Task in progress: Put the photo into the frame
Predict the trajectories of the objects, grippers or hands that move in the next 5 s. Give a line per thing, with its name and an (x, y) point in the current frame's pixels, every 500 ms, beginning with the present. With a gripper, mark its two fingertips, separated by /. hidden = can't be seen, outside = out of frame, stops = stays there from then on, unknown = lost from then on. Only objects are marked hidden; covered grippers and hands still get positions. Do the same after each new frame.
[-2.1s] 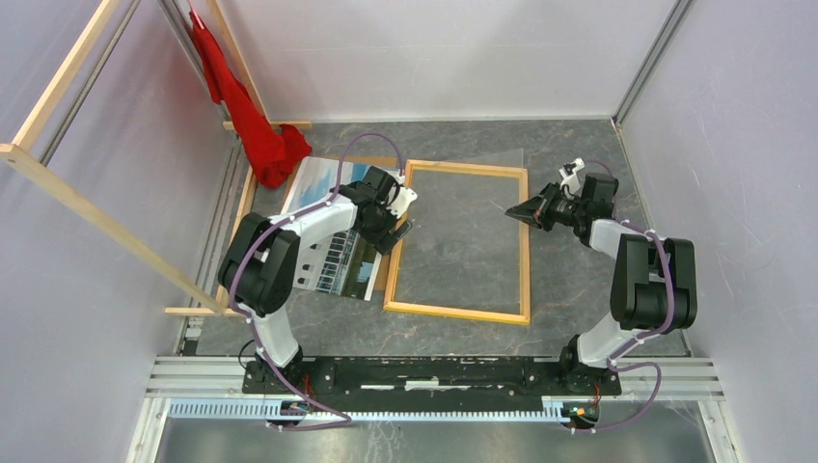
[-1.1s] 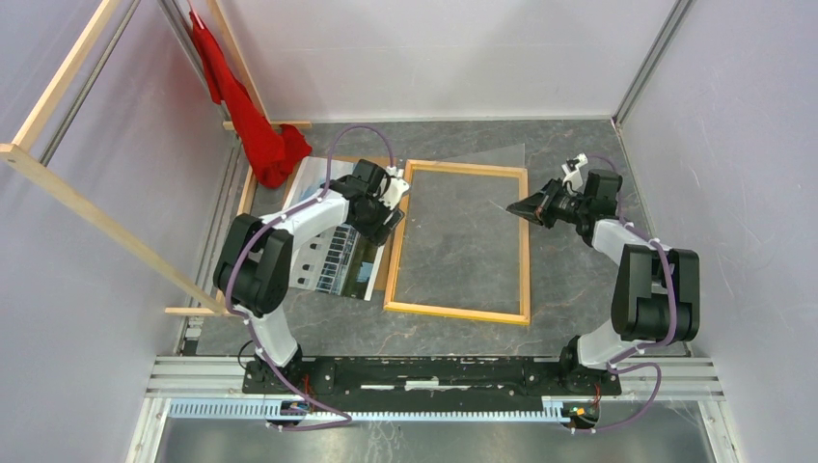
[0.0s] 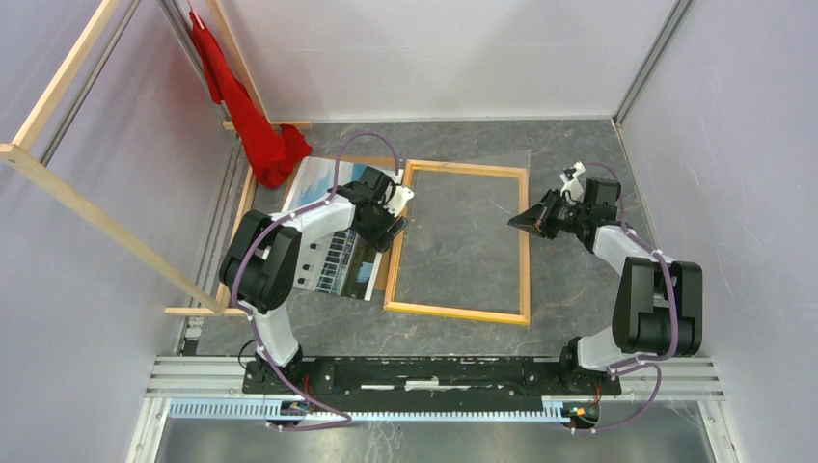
robot's right gripper: (510, 221)/(510, 221) (508, 211)/(508, 211) (508, 197)/(508, 197) (506, 197)/(506, 197) (503, 201)/(503, 201) (501, 211)/(501, 211) (501, 210)/(501, 210) (501, 206)/(501, 206) (498, 203)/(498, 203) (502, 211)/(502, 211) (506, 217)/(506, 217)

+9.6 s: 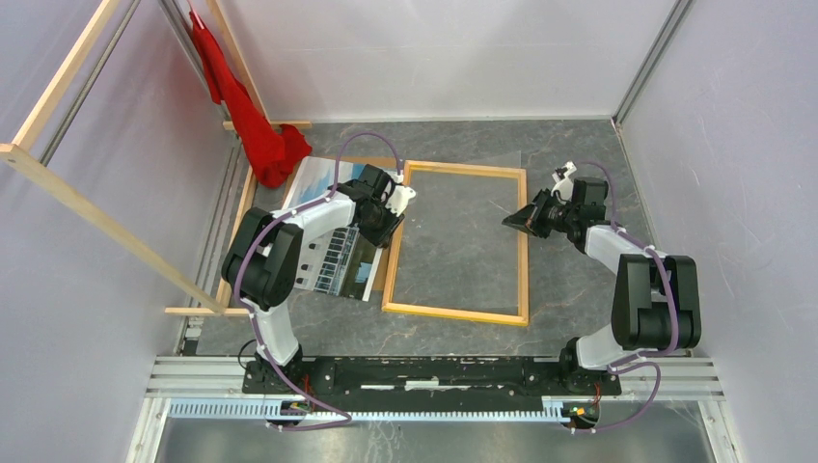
wooden picture frame: (460, 240) (459, 240) (458, 239) (458, 239) (458, 239) (458, 239) (458, 239) (459, 239) (461, 238) (476, 234) (484, 232)
clear sheet: (460, 231) (458, 230) (457, 228) (455, 226) (455, 228) (456, 232) (457, 237) (459, 239) (461, 238) (476, 234) (484, 232)
robot's left gripper: (382, 241)/(387, 246) (382, 241)/(387, 246) (382, 241)/(387, 246) (382, 241)/(387, 246) (382, 241)/(387, 246) (382, 241)/(387, 246) (382, 241)/(387, 246) (382, 242)/(387, 246) (385, 239)/(390, 243) (400, 234)/(404, 238) (403, 225)/(414, 236)
robot's right gripper: (504, 221)/(504, 221) (504, 223)/(504, 223) (500, 216)/(500, 216) (495, 212)/(495, 212) (494, 209)/(494, 209) (490, 214)/(501, 223) (491, 216)/(517, 224) (500, 221)/(530, 227) (508, 220)/(536, 230) (516, 206)/(544, 217) (515, 198)/(544, 208)

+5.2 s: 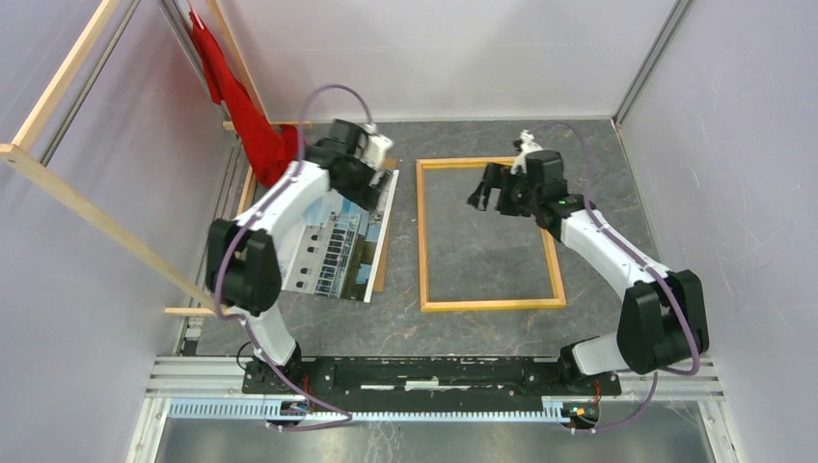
photo of a building: (331, 228) (331, 228) (331, 228) (331, 228) (332, 228) (332, 230) (332, 230) (345, 212) (403, 222) (467, 237) (532, 251)
robot's left gripper: (354, 192)/(377, 207) (260, 201)/(288, 210) (240, 195)/(266, 204) (249, 202)/(274, 211) (256, 205)/(279, 213) (257, 206)/(280, 213) (259, 207)/(282, 214) (259, 217)/(291, 228) (267, 225)/(299, 237) (288, 230)/(318, 247) (288, 230)/(317, 246)
robot's right gripper: (470, 200)/(500, 204) (384, 211)/(412, 209) (377, 209)/(404, 209) (373, 195)/(399, 196) (370, 192)/(394, 195) (365, 194)/(390, 193) (371, 195)/(384, 196) (378, 177)/(378, 177) (496, 130)/(496, 130) (555, 124)/(555, 124) (486, 217)/(486, 217)

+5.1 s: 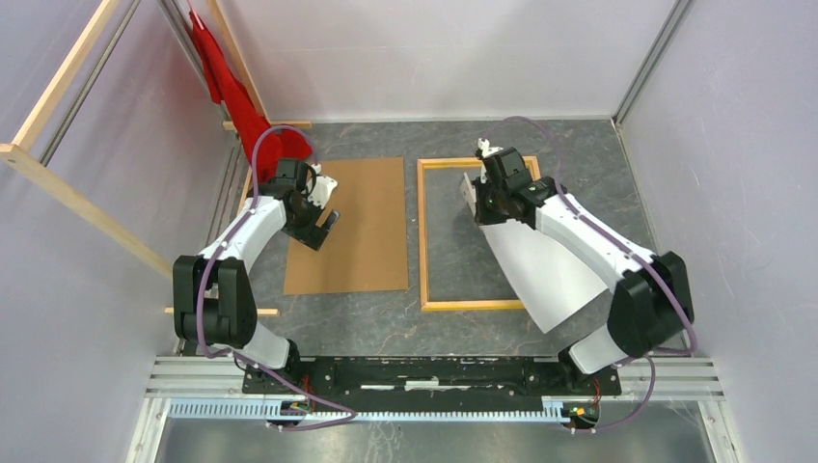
photo of a building: (542, 253) (525, 253) (509, 244) (499, 237) (494, 233) (494, 233) (494, 233) (491, 234) stops
robot's left gripper: (288, 230)/(317, 246) (287, 230)/(317, 247) (287, 230)/(317, 247) (287, 230)/(317, 247) (288, 231)/(317, 248) (286, 231)/(315, 248) (285, 231)/(315, 248) (285, 232)/(315, 249) (285, 232)/(315, 249) (278, 224)/(309, 240) (256, 221)/(281, 231)
robot's right gripper: (477, 219)/(477, 219) (468, 214)/(468, 214) (471, 192)/(471, 192) (466, 186)/(466, 186) (463, 179)/(463, 179) (467, 179)/(467, 179) (466, 182)/(466, 182) (459, 187)/(463, 189) (436, 178)/(466, 189) (410, 183)/(440, 190) (378, 213)/(408, 215)

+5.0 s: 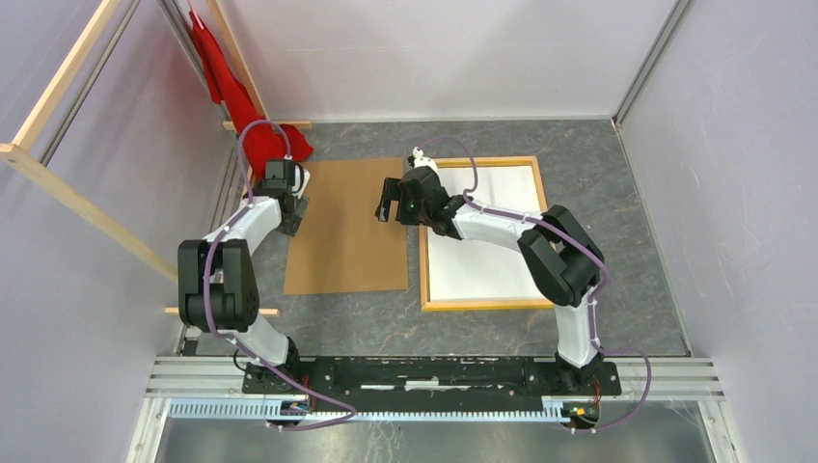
robot's left gripper: (255, 220)/(282, 230) (265, 237)/(272, 240) (269, 242)/(269, 242) (260, 246)/(260, 246) (266, 245)/(266, 245) (267, 246)/(267, 246) (268, 246)/(268, 246) (274, 246)/(275, 246) (263, 229)/(281, 235) (270, 234)/(282, 237) (280, 238)/(290, 240)
robot's right gripper: (379, 211)/(409, 214) (382, 218)/(412, 220) (384, 220)/(414, 222) (383, 220)/(413, 223) (383, 220)/(412, 224) (382, 221)/(411, 226) (373, 222)/(401, 228) (373, 223)/(400, 231) (379, 217)/(407, 224) stops

